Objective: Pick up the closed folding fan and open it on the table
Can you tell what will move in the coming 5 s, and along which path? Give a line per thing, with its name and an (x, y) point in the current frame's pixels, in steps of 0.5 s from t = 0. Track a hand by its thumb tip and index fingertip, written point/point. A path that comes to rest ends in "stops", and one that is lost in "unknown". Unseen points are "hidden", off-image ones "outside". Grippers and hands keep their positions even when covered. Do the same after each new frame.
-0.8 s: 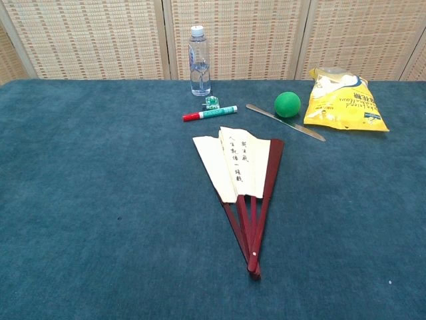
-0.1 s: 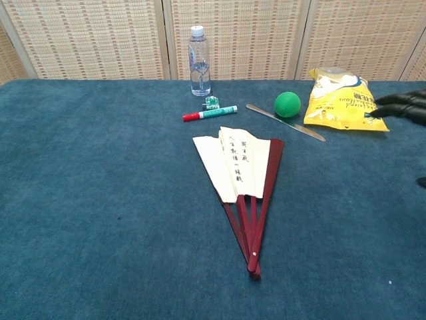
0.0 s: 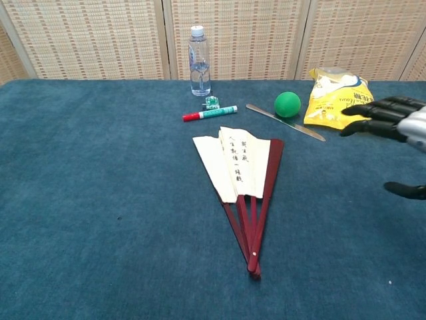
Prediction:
paper folding fan with red ribs: (241, 181) (241, 181) (240, 181) (238, 178) (228, 152) (180, 77) (158, 61) (149, 70) (142, 79) (146, 88) (145, 83)
left hand: outside outside outside outside outside (1, 162)/(38, 117) (82, 141)/(109, 101) (100, 124)/(111, 96) (116, 108)/(112, 93) (119, 102)/(111, 93) (106, 92)/(97, 84)
right hand: (385, 185)/(341, 134) (306, 199)/(277, 171) (273, 202)/(258, 185) (262, 195)/(257, 183) (246, 162)/(244, 152) (196, 77)/(202, 69) (162, 53)/(168, 38) (153, 63)/(160, 50) (145, 71)/(153, 57) (144, 69)/(151, 50) (156, 65)/(162, 43)

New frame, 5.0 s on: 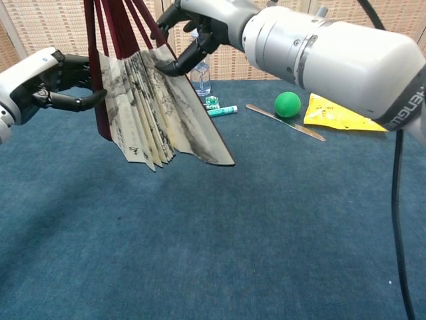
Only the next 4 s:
paper folding fan with red ribs: (145, 83) (170, 79) (186, 75) (180, 56) (187, 96) (194, 134) (200, 172) (201, 197) (201, 197)
left hand: (106, 92)/(97, 84) (69, 76)/(59, 66) (44, 67)/(35, 55) (17, 40)/(10, 23) (27, 84)/(34, 70) (15, 120)/(29, 82) (2, 158)/(22, 107) (0, 170)/(20, 121) outside
right hand: (156, 65)/(162, 43) (206, 51)/(210, 31) (227, 29)/(231, 9) (232, 15)/(236, 0) (254, 77)/(260, 62) (275, 143)/(252, 92) (310, 196)/(262, 120) (379, 227)/(315, 154) outside

